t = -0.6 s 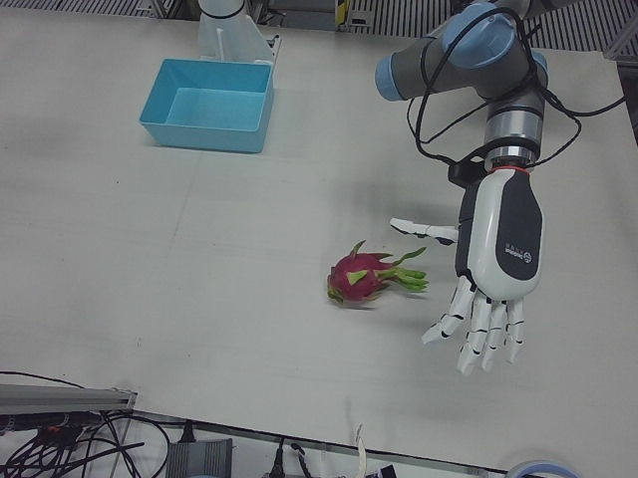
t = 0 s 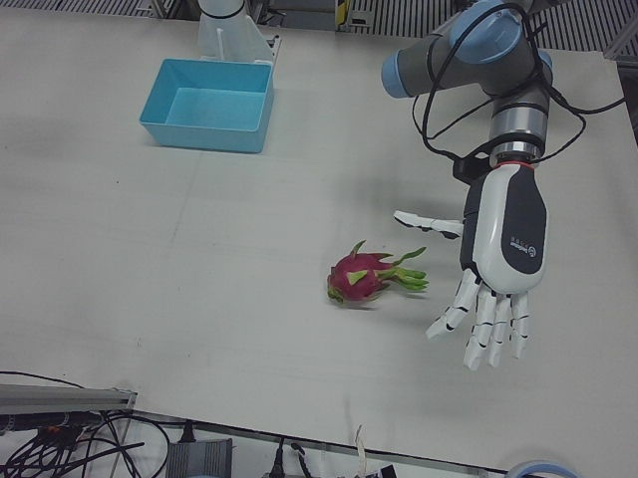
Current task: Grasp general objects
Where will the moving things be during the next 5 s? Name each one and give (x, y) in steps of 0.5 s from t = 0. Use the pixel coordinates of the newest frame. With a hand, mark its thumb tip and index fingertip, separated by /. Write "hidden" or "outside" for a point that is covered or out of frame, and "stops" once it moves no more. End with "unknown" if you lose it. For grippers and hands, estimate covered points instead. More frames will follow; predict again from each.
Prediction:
pink dragon fruit: (370, 276) (370, 276) (370, 276) (370, 276) (370, 275) (370, 275) (372, 272) (374, 269) (362, 258) (336, 236) (306, 202)
white five-fingered robot hand: (396, 214)/(429, 335) (371, 219)/(393, 326) (347, 223)/(358, 317) (351, 233)/(360, 318) (350, 235)/(360, 315) (338, 232)/(346, 307) (342, 232)/(354, 305) (345, 231)/(363, 303) (339, 223)/(351, 290) (323, 206)/(319, 267) (297, 171)/(283, 232)

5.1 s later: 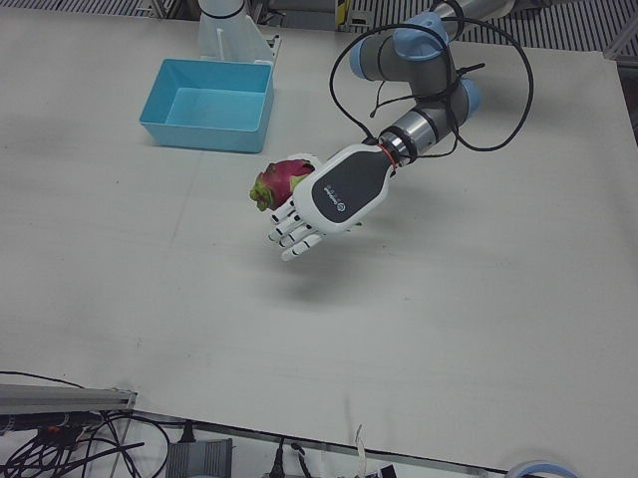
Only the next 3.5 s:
pink dragon fruit: (297, 191) (242, 128) (199, 83) (160, 42) (169, 25) (187, 25) (201, 62) (216, 100)
white five-fingered robot hand: (289, 159)/(272, 220) (241, 96)/(205, 145) (202, 51)/(154, 90) (166, 10)/(107, 39) (172, 1)/(101, 15) (184, 0)/(104, 4) (189, 2)/(103, 21) (194, 4)/(103, 38)

